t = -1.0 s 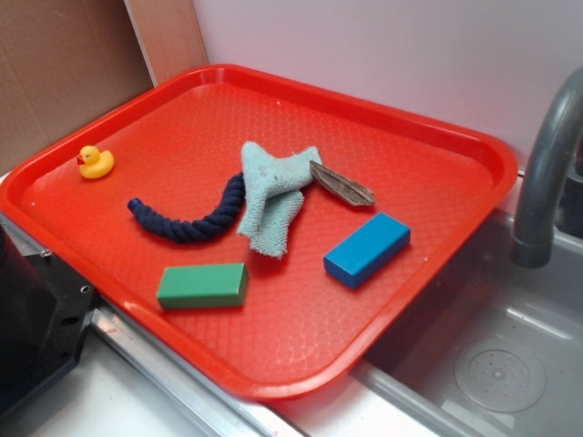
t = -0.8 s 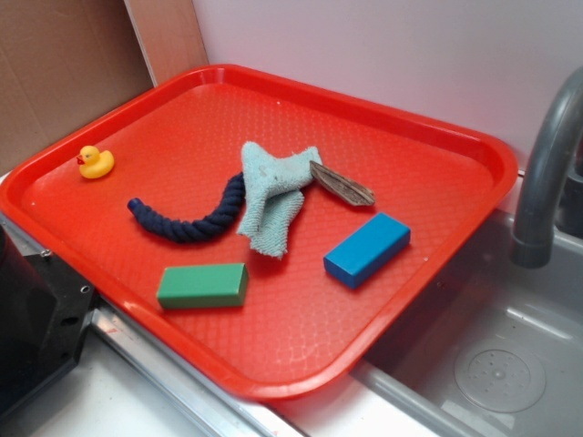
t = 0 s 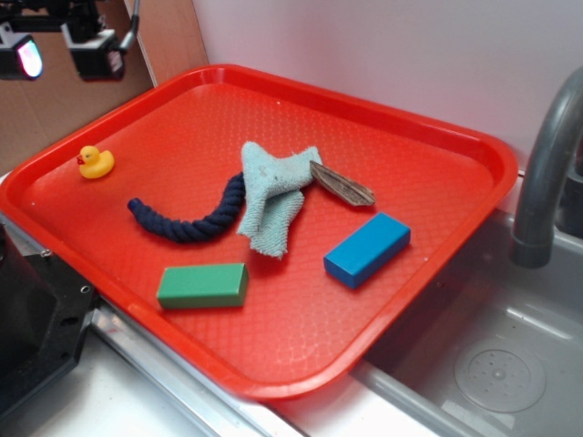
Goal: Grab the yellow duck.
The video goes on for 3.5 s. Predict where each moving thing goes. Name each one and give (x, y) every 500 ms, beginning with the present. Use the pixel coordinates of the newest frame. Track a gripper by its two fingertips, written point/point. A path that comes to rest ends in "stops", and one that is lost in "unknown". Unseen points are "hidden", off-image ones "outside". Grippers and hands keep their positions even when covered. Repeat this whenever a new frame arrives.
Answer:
yellow rubber duck: (96, 163) (96, 163) (96, 163) (93, 161) (91, 158) (89, 160) (84, 164) (77, 171)
robot's right gripper: (32, 77)/(99, 78) (29, 128)/(98, 118) (16, 144)/(82, 133) (30, 152)/(94, 144) (56, 172)/(118, 169) (59, 179)/(122, 176) (69, 178)/(121, 175) (64, 165)/(101, 165)

